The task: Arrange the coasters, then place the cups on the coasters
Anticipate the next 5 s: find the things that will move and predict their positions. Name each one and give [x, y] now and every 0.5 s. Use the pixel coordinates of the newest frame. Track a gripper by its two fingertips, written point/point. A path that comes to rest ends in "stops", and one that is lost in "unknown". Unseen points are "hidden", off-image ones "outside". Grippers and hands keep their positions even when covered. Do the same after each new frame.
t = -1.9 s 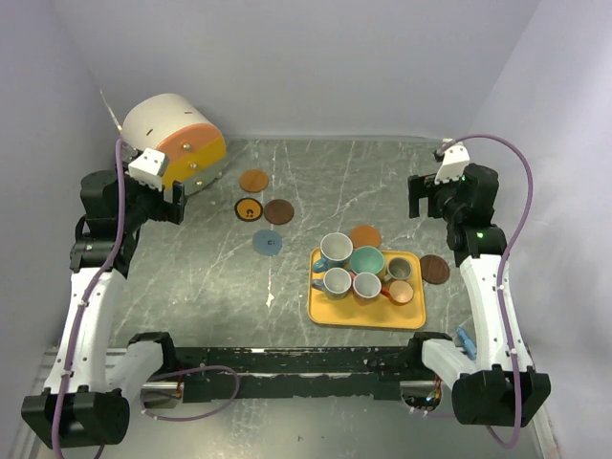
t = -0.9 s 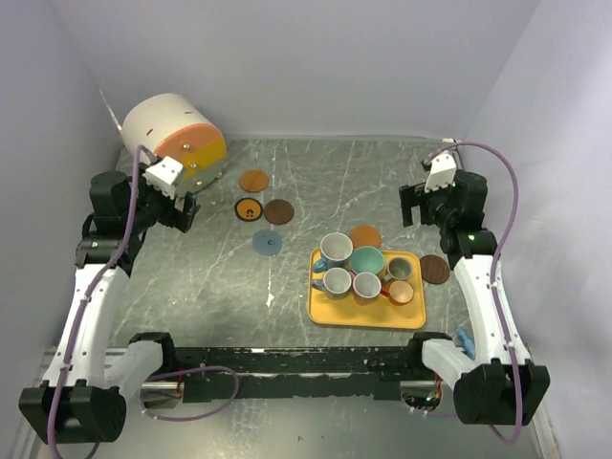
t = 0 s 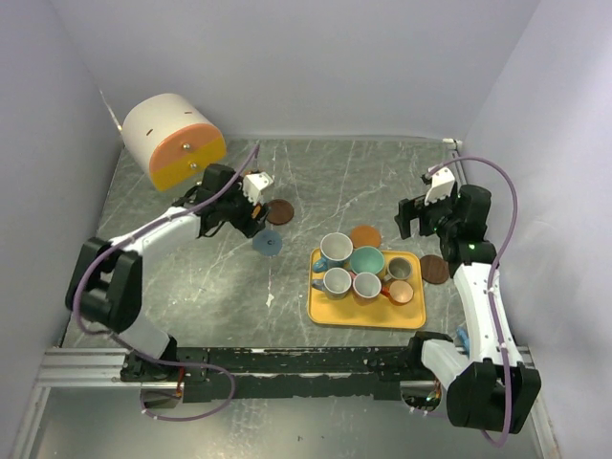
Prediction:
orange coaster with black rim: [249, 209] [249, 209] [249, 209] [249, 209] [241, 222] [232, 237] stops
robot's left gripper: [250, 208]/[266, 227] [255, 199]/[272, 214] [251, 194]/[267, 205] [249, 196]/[267, 206] [246, 200]/[262, 210] [234, 222]/[250, 233] [235, 219]/[253, 231] [246, 196]/[266, 214] [260, 224]/[271, 248] [262, 232]/[271, 257] [260, 225]/[272, 243]
robot's right gripper: [396, 217]/[429, 205] [400, 217]/[434, 205] [402, 219]/[435, 208] [403, 219]/[436, 208] [402, 219]/[436, 207] [402, 219]/[435, 207] [402, 219]/[435, 207] [404, 222]/[437, 210] [406, 227]/[439, 216] stops

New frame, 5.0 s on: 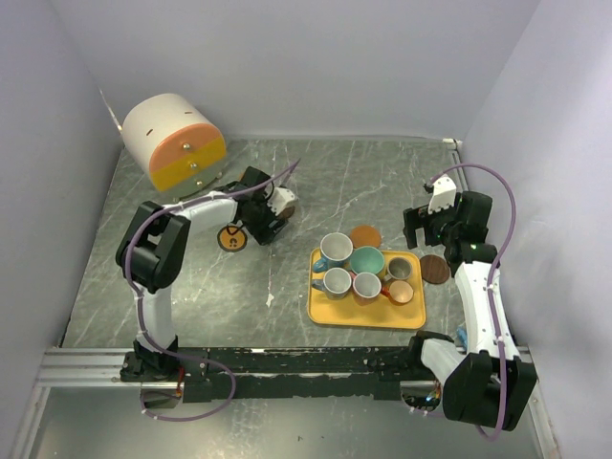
robot's left gripper: [258, 224]/[271, 242] [230, 207]/[247, 219] [225, 203]/[242, 214] [224, 208]/[242, 220] [258, 195]/[274, 212] [273, 193]/[288, 207] [270, 196]/[286, 209] [271, 200]/[285, 209] [257, 194]/[268, 201] [253, 193]/[267, 200] [256, 172]/[270, 178]

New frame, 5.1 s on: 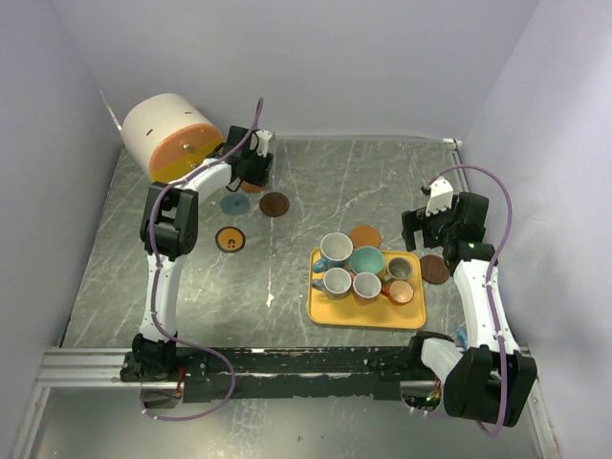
light brown wooden coaster: [253, 182] [257, 183] [289, 183] [312, 197] [319, 203] stops
dark brown wooden coaster: [434, 269] [434, 269] [434, 269] [434, 269] [434, 269] [434, 269] [434, 269] [434, 269] [434, 269] [431, 260] [420, 243]
robot's left gripper: [258, 176]/[272, 182] [266, 181]/[276, 186] [299, 183]/[308, 189] [320, 199]/[328, 206] [328, 211]/[335, 217] [328, 212]/[336, 220] [316, 198]/[327, 210] [303, 228]/[313, 238] [309, 235]/[317, 245] [318, 245]/[323, 253] [320, 257]/[322, 264]
robot's right gripper: [403, 234]/[435, 223] [404, 234]/[436, 224] [404, 235]/[436, 224] [404, 235]/[437, 224] [404, 235]/[437, 224] [405, 235]/[438, 225] [416, 246]/[448, 234] [432, 264]/[461, 256] [433, 265]/[453, 261] [434, 249]/[446, 247] [416, 230]/[427, 227]

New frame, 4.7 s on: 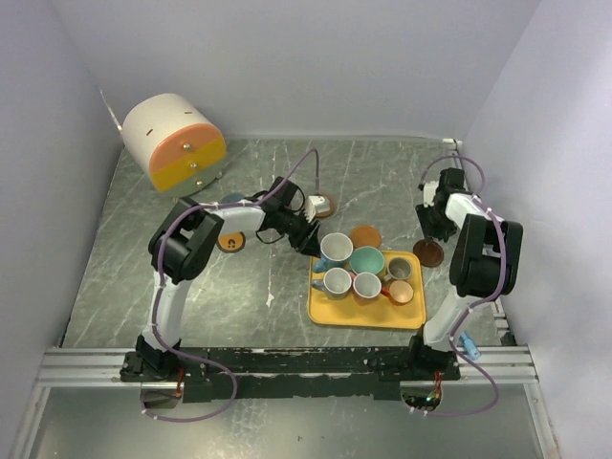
dark brown wooden coaster: [428, 252] [413, 234] [390, 223] [367, 212] [340, 220] [325, 231] [295, 242] [282, 248] [276, 250] [274, 247] [274, 244]
yellow tray: [366, 289] [379, 297] [381, 299] stops
large mug with blue handle: [335, 251] [343, 267] [345, 270] stops
robot's left gripper: [320, 252]/[323, 259] [323, 269]/[324, 275] [324, 276]/[324, 284] [290, 240]/[292, 251] [270, 217]/[274, 229] [262, 218]/[267, 228] [225, 202]/[233, 211] [204, 190]/[214, 200] stops
robot's right gripper: [426, 241]/[437, 238] [409, 223]/[419, 220] [384, 209]/[393, 205] [356, 206]/[364, 202] [328, 217]/[335, 212] [314, 233]/[319, 227] [277, 252]/[281, 245] [260, 256]/[263, 249] [260, 251]/[264, 245] [261, 246]/[264, 239] [264, 241]/[267, 234]

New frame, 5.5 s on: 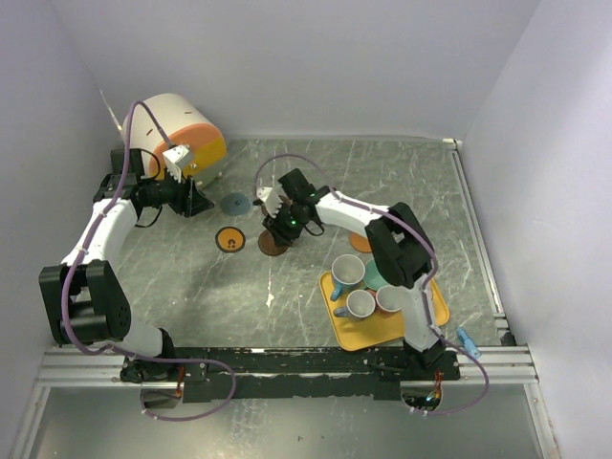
light brown wooden coaster: [365, 238] [365, 238] [365, 238] [362, 240] [332, 239] [315, 238] [315, 239] [316, 242] stops
robot's right gripper: [277, 245]/[281, 236] [356, 221]/[364, 213] [376, 235]/[386, 229] [370, 237]/[378, 233] [336, 232]/[340, 230] [316, 226]/[319, 224] [324, 234]/[327, 232] [328, 240]/[330, 238] [326, 230]/[329, 226] [324, 206]/[333, 201] [318, 201]/[328, 196]

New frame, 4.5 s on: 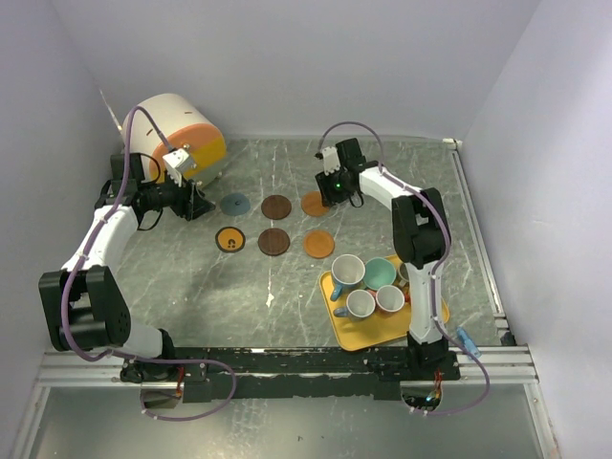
robot's right gripper: [323, 205]/[332, 200] [317, 201]/[327, 195] [318, 201]/[324, 196] [324, 206]/[330, 202] [327, 210]/[332, 205] [326, 210]/[331, 206] [326, 210]/[333, 205] [345, 198]/[355, 187] [346, 245]/[352, 228] [348, 268]/[353, 252] [346, 264]/[348, 257]

